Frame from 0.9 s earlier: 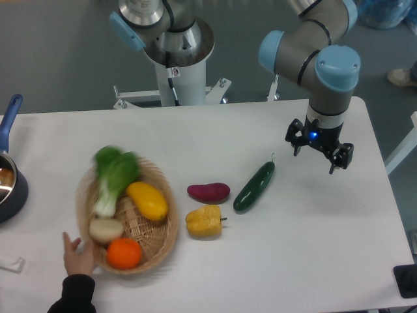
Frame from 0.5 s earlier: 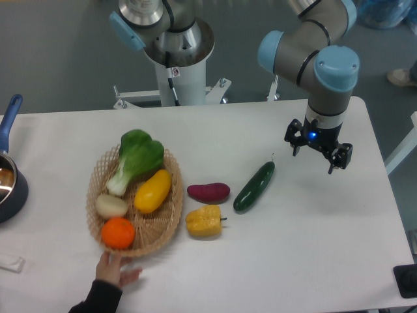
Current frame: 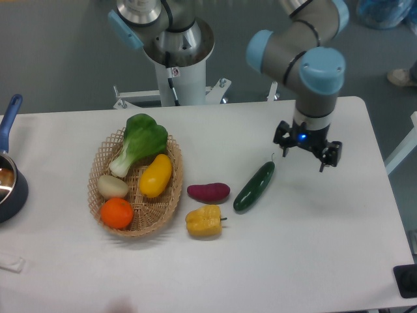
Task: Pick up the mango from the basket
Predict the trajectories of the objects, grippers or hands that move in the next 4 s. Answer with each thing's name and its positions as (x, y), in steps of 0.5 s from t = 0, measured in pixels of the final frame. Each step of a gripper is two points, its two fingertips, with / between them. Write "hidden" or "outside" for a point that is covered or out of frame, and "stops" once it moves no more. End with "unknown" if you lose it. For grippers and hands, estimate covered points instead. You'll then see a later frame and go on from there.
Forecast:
yellow mango: (155, 175) (155, 175) (155, 175) (155, 175) (155, 175) (155, 175) (154, 174) (179, 179) (235, 175)
gripper: (327, 163)/(292, 151) (285, 168)/(249, 161) (223, 173)/(188, 171) (177, 186)/(145, 177) (176, 192)/(146, 183) (165, 193)/(151, 188) (157, 190)/(156, 189) (185, 193)/(183, 192) (242, 186)/(238, 185)

